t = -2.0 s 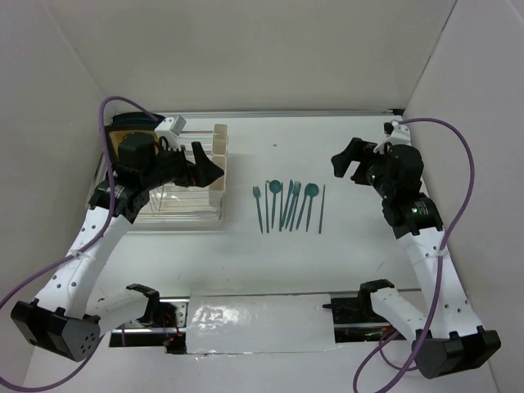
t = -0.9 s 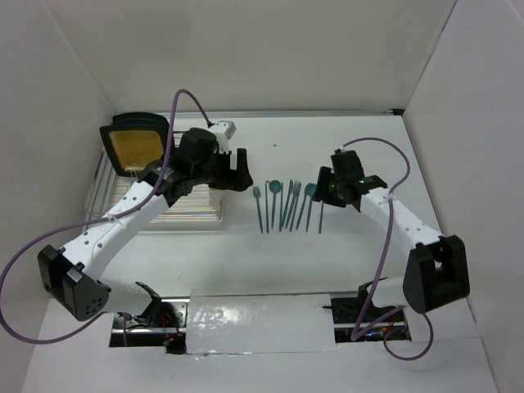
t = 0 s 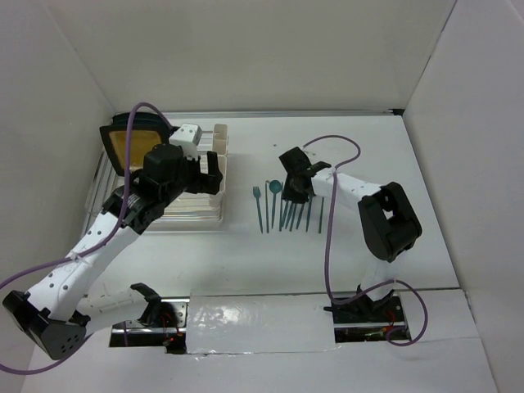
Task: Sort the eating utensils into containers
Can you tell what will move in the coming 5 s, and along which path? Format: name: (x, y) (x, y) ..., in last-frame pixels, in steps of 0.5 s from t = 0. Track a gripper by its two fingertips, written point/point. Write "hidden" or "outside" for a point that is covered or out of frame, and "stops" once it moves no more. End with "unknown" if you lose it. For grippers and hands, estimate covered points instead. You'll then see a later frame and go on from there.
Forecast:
teal fork: (292, 203) (292, 203) (292, 203) (272, 180) (250, 155) (231, 138) (227, 140) (219, 130) (208, 113) (222, 106) (224, 115)
robot's left gripper: (192, 169)/(221, 174) (188, 170)/(217, 174) (188, 170)/(217, 174) (187, 165)/(216, 169) (191, 133)/(217, 142) (209, 124)/(230, 133) (206, 126)/(226, 125) (225, 120)/(225, 120) (212, 92)/(212, 92) (227, 88)/(227, 88) (221, 95)/(232, 102)
robot's right gripper: (287, 199)/(294, 201) (287, 201)/(294, 202) (291, 204)/(294, 204) (287, 190)/(288, 190) (247, 124)/(249, 123) (228, 142)/(229, 141) (224, 143)/(225, 142) (222, 146)/(223, 145) (262, 127)/(286, 126) (292, 147)/(318, 152) (315, 168)/(341, 177)

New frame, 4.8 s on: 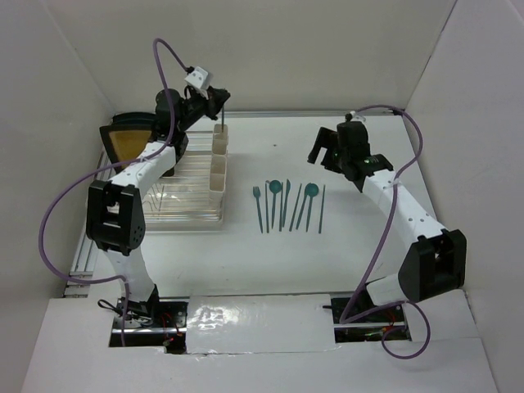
teal fork: (223, 112) (226, 119) (228, 122) (228, 122) (228, 122) hidden hidden hidden (228, 122) stops
teal spoon: (310, 205) (310, 205) (310, 205) (310, 205) (304, 194) (281, 162) (278, 161) (273, 154) (234, 129) (219, 120) (219, 130)
robot's left gripper: (228, 93)/(229, 93) (211, 90)/(232, 101) (196, 103)/(219, 114) (193, 121)/(215, 131) (210, 119)/(232, 130) (250, 133)/(270, 137) (269, 141)/(285, 146) (282, 140)/(284, 141) (243, 104)/(245, 106) (226, 90)/(228, 92) (228, 108)/(230, 110)
robot's right gripper: (310, 156)/(336, 165) (315, 176)/(339, 185) (314, 197)/(328, 202) (310, 202)/(316, 204) (305, 199)/(305, 199) (281, 161)/(281, 161) (278, 162)/(278, 162) (270, 159)/(275, 158) (298, 142)/(322, 146) (310, 159)/(335, 167) (315, 166)/(339, 176)

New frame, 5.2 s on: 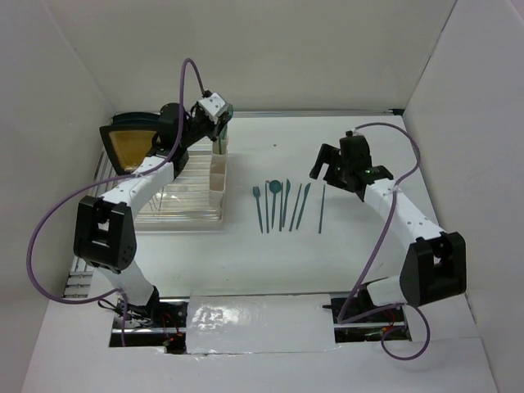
teal knife: (304, 205) (304, 205) (304, 205) (304, 205) (304, 206) (301, 203) (283, 176) (280, 169) (275, 161) (245, 146) (221, 136)
robot's left gripper: (229, 114)/(231, 116) (219, 96)/(237, 114) (193, 86)/(219, 103) (190, 115)/(216, 130) (188, 117)/(213, 133) (208, 126)/(230, 138) (251, 149)/(271, 149) (270, 152)/(285, 152) (283, 147)/(283, 147) (228, 119)/(228, 119) (228, 129)/(228, 129)
robot's right gripper: (312, 173)/(336, 182) (299, 176)/(324, 183) (300, 189)/(311, 192) (299, 209)/(306, 210) (300, 213)/(306, 214) (303, 220)/(303, 220) (284, 188)/(284, 188) (280, 182)/(280, 182) (270, 174)/(285, 172) (296, 154)/(319, 158) (301, 171)/(325, 178)

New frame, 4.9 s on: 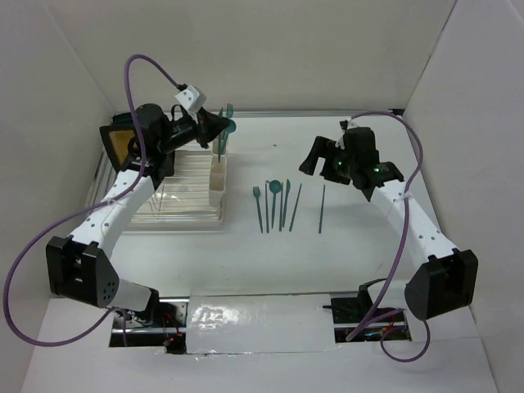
teal knife: (220, 134) (223, 144) (227, 154) stops
teal chopstick: (322, 209) (322, 209) (322, 209) (322, 209) (322, 209) (322, 209) (322, 209) (322, 209) (322, 210) (318, 210) (300, 185)
robot's left gripper: (229, 121)/(229, 121) (224, 135)/(224, 135) (214, 132)/(229, 146) (182, 120)/(206, 137) (173, 135)/(198, 150) (173, 138)/(198, 153) (174, 139)/(199, 154) (178, 142)/(202, 158) (182, 145)/(204, 162) (210, 131)/(230, 147) (265, 147)/(286, 151)
robot's right gripper: (301, 168)/(325, 174) (299, 178)/(323, 186) (292, 190)/(312, 196) (283, 201)/(290, 203) (283, 206)/(286, 207) (281, 206)/(289, 207) (285, 204)/(297, 206) (313, 209)/(323, 212) (321, 221)/(327, 223) (318, 221)/(318, 221) (302, 201)/(302, 201)

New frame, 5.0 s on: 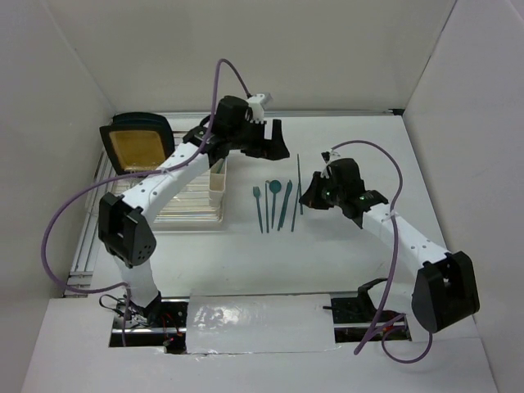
teal chopstick: (300, 184) (292, 172) (289, 161) (274, 143) (223, 132) (219, 154) (222, 164) (225, 171) stops
robot's left gripper: (266, 149)/(288, 153) (278, 157)/(299, 157) (290, 155)/(295, 155) (285, 135)/(285, 135) (228, 117)/(229, 117) (230, 149)/(230, 149) (232, 158)/(232, 158) (228, 156)/(235, 168) (213, 137)/(228, 156) (196, 132)/(216, 155) (211, 138)/(231, 153)
robot's right gripper: (301, 200)/(301, 200) (292, 186)/(292, 186) (289, 180)/(289, 180) (287, 140)/(309, 142) (298, 168)/(321, 174) (293, 178)/(316, 186) (290, 182)/(313, 190) (290, 195)/(314, 203) (287, 209)/(302, 212) (295, 213)/(297, 214) (294, 216)/(294, 216)

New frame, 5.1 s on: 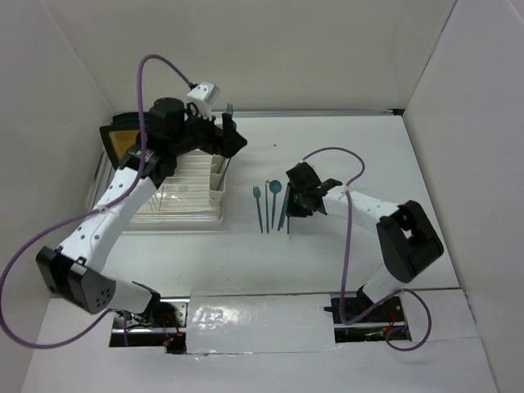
teal chopstick: (289, 209) (279, 178) (278, 172) (270, 162) (231, 158) (211, 160) (217, 163) (222, 166) (224, 170) stops
robot's left gripper: (224, 132)/(246, 141) (256, 141)/(280, 142) (269, 152)/(288, 152) (284, 149)/(285, 149) (238, 114)/(238, 114) (230, 145)/(230, 145) (236, 147)/(236, 147) (235, 153)/(238, 157) (216, 126)/(232, 145) (195, 141)/(216, 156) (191, 152)/(213, 165)
robot's right gripper: (289, 214)/(289, 214) (280, 191)/(280, 191) (280, 186)/(280, 186) (266, 171)/(283, 171) (296, 140)/(319, 146) (293, 157)/(316, 166) (294, 166)/(317, 175) (293, 169)/(316, 179) (281, 183)/(304, 191) (287, 203)/(297, 206) (286, 210)/(293, 212)

